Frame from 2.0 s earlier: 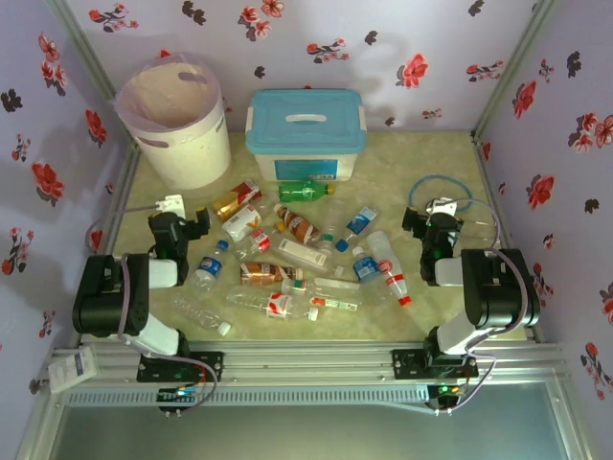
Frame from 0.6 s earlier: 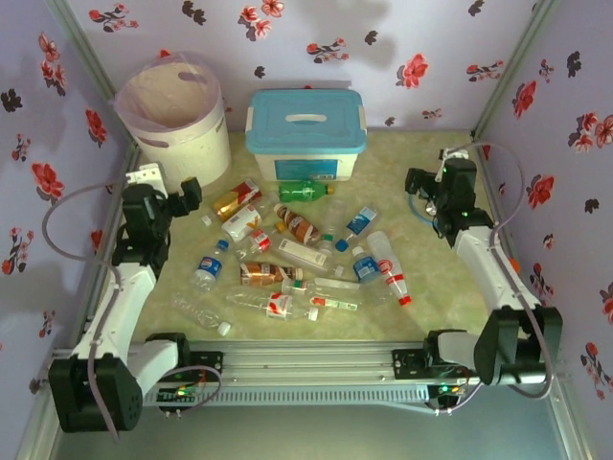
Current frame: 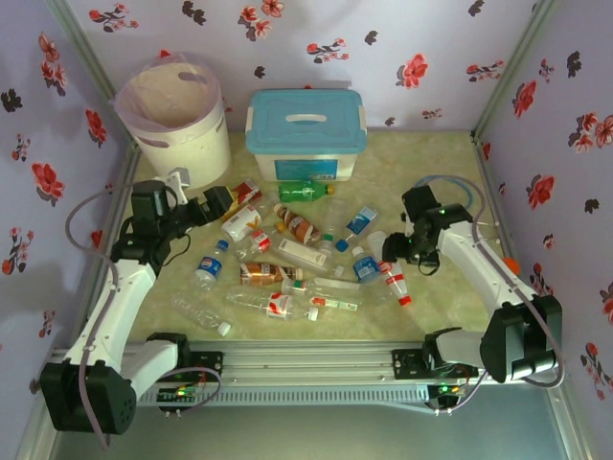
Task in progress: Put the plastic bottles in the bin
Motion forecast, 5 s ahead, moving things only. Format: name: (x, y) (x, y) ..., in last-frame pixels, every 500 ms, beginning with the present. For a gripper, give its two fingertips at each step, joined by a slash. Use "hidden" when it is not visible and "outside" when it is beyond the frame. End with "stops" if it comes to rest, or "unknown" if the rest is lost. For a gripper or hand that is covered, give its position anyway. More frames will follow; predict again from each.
clear bottle with red cap: (388, 265) (388, 265) (403, 260) (395, 228) (371, 213) (336, 207) (308, 203) (305, 202) (296, 190) (244, 123) (184, 87)
robot's left gripper: (205, 205)/(229, 193) (211, 203)/(233, 191) (212, 201)/(233, 187) (221, 199)/(239, 184) (278, 197)/(289, 183) (298, 194)/(302, 178) (305, 195)/(309, 184) (308, 195)/(310, 189) (308, 193)/(312, 189) (270, 117)/(276, 116) (156, 63)/(167, 59)
robot's right gripper: (390, 258)/(415, 261) (387, 271)/(411, 275) (390, 271)/(409, 276) (397, 253)/(413, 257) (318, 224)/(328, 223) (300, 220)/(308, 219) (298, 219)/(306, 220) (294, 219)/(302, 220) (302, 216)/(316, 214) (347, 206)/(366, 210) (355, 216)/(377, 221)

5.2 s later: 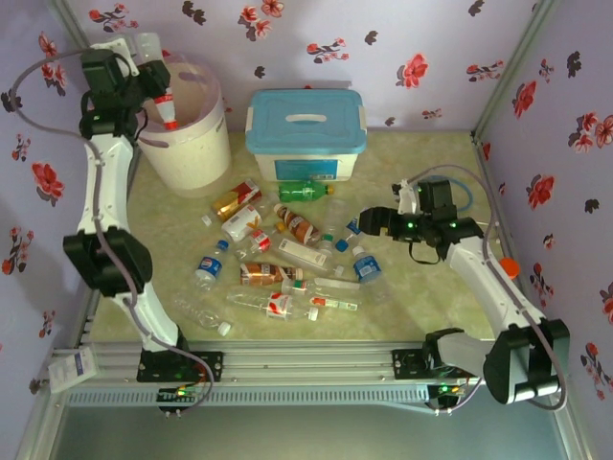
clear bottle with red cap: (158, 80) (167, 103) hidden hidden hidden hidden hidden hidden hidden hidden hidden
blue-label bottle with white cap: (371, 275) (371, 275) (371, 275) (371, 275) (371, 275) (371, 275) (377, 255) (384, 231) (345, 199) (333, 201) (329, 202)
white bin with liner: (176, 125) (176, 125) (174, 133) (162, 164) (157, 173) stops
robot's left gripper: (150, 71)/(161, 67) (165, 108)/(176, 106) (180, 137)/(192, 138) (181, 186)/(193, 186) (171, 194)/(199, 194) (153, 162)/(188, 161) (149, 132)/(191, 131) (236, 155)/(266, 158) (300, 185)/(318, 186) (318, 184)/(333, 184) (326, 192)/(338, 193)
robot's right gripper: (360, 222)/(381, 226) (371, 233)/(395, 238) (377, 239)/(404, 245) (378, 241)/(404, 246) (374, 268)/(402, 271) (369, 279)/(395, 282) (375, 283)/(394, 286) (372, 243)/(389, 245) (336, 208)/(344, 207) (323, 213)/(330, 212) (319, 213)/(326, 211)

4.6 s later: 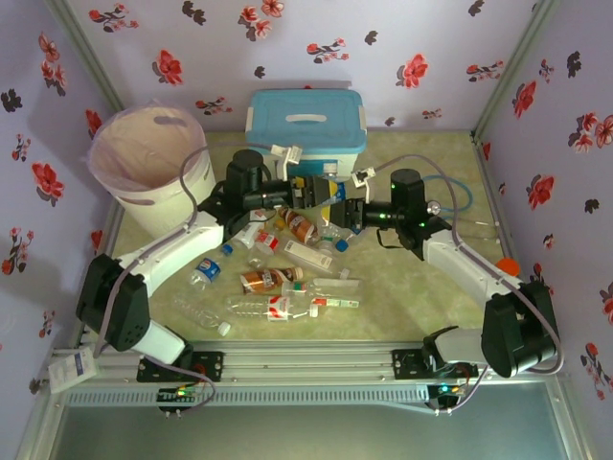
blue-label bottle with white cap: (331, 201) (329, 202) (327, 196) (303, 165) (224, 128) (152, 128) (153, 156) hidden hidden hidden hidden
robot's left gripper: (321, 187)/(336, 187) (327, 192)/(338, 193) (327, 191)/(338, 191) (313, 166)/(326, 166) (198, 102)/(216, 99) (140, 129)/(162, 123) (146, 161)/(168, 158) (160, 187)/(180, 184) (159, 191)/(188, 186) (149, 177)/(184, 172) (134, 142)/(175, 137)
robot's right gripper: (322, 212)/(329, 211) (319, 213)/(326, 211) (318, 214)/(328, 211) (355, 208)/(375, 205) (361, 211)/(382, 213) (363, 211)/(384, 214) (366, 211)/(388, 216) (371, 214)/(394, 220) (362, 227)/(387, 227) (347, 266)/(367, 242) (352, 295)/(359, 262)

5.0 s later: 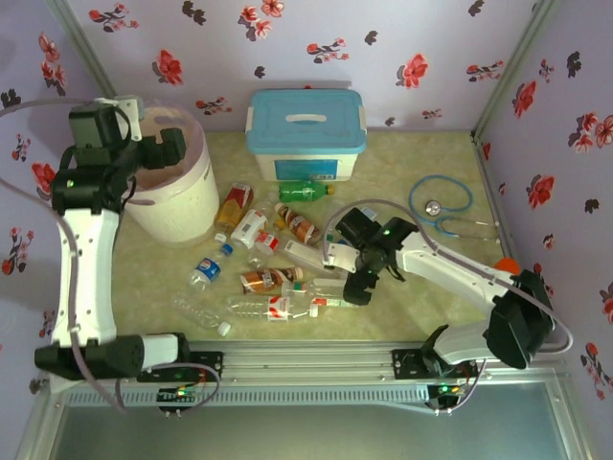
square clear bottle with green neck ring: (325, 291) (325, 291) (325, 291) (327, 285) (333, 241) (332, 205) (326, 189) (323, 182) (325, 189) (318, 188) (257, 155)
robot's left gripper: (133, 142)/(174, 137) (175, 164)/(209, 159) (177, 160)/(211, 155) (178, 161)/(212, 156) (200, 151)/(230, 147) (272, 145)/(299, 147) (308, 159)/(332, 161) (316, 159)/(331, 160) (315, 157)/(329, 158) (309, 145)/(319, 145) (255, 113)/(267, 113)
robot's right gripper: (352, 294)/(360, 262) (346, 303)/(350, 272) (346, 303)/(348, 279) (348, 297)/(350, 279) (349, 261)/(358, 244) (335, 214)/(350, 205) (323, 209)/(338, 202) (317, 207)/(331, 201) (310, 212)/(337, 199) (323, 217)/(351, 203) (345, 208)/(377, 198)

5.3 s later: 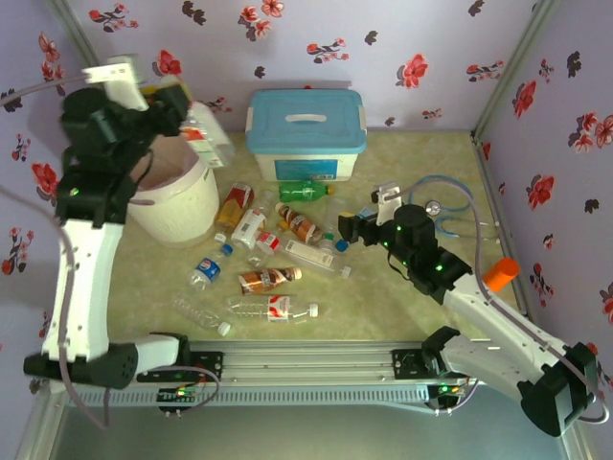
square clear bottle with green neck ring: (199, 125) (132, 151) (137, 168) (148, 177) hidden hidden hidden hidden hidden hidden hidden
clear bottle with red-white label and white cap: (271, 308) (271, 308) (271, 308) (271, 308) (271, 308) (271, 308) (270, 307) (284, 282) (311, 234) (335, 192) (331, 183)
robot's left gripper: (166, 87)/(181, 85) (93, 108)/(111, 103) (117, 138)/(133, 134) (136, 155)/(150, 152) (141, 166)/(162, 160) (130, 163)/(165, 153) (105, 137)/(146, 125) (125, 143)/(164, 132) (148, 138)/(182, 128) (240, 135)/(265, 132) (314, 166)/(339, 165)
robot's right gripper: (344, 212)/(376, 202) (337, 227)/(366, 210) (321, 266)/(339, 238) (309, 309)/(312, 274) (300, 325)/(299, 291) (296, 327)/(296, 296) (293, 322)/(294, 296) (294, 315)/(294, 297) (306, 274)/(312, 256) (338, 220)/(355, 213) (325, 213)/(340, 206)

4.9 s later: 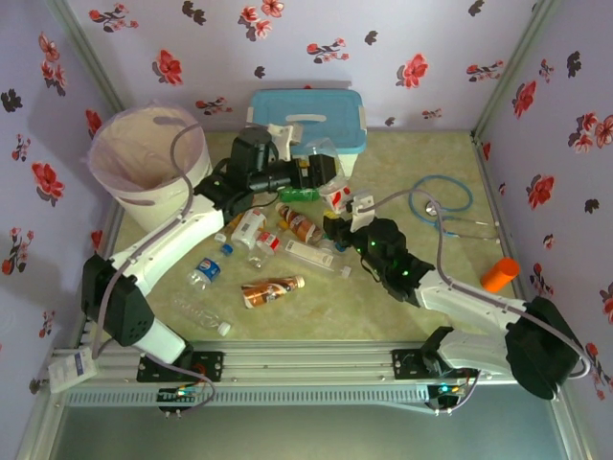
clear bottle with red-white label and white cap: (331, 183) (326, 182) (267, 157) (208, 131) (149, 105) (155, 122) (161, 139) (167, 156) hidden hidden hidden
robot's left gripper: (312, 166)/(336, 164) (318, 162)/(332, 160) (318, 157)/(331, 156) (265, 106)/(278, 104) (125, 85)/(142, 79) (107, 98)/(126, 93) (153, 129)/(170, 127) (164, 156)/(180, 155) (163, 165)/(187, 162) (145, 153)/(182, 150) (119, 136)/(160, 128)
robot's right gripper: (328, 211)/(343, 205) (320, 211)/(336, 204) (316, 218)/(347, 202) (348, 217)/(383, 204) (343, 223)/(377, 210) (342, 224)/(375, 210) (341, 229)/(374, 214) (341, 228)/(374, 213) (344, 230)/(377, 213) (345, 235)/(377, 216) (307, 266)/(320, 231)

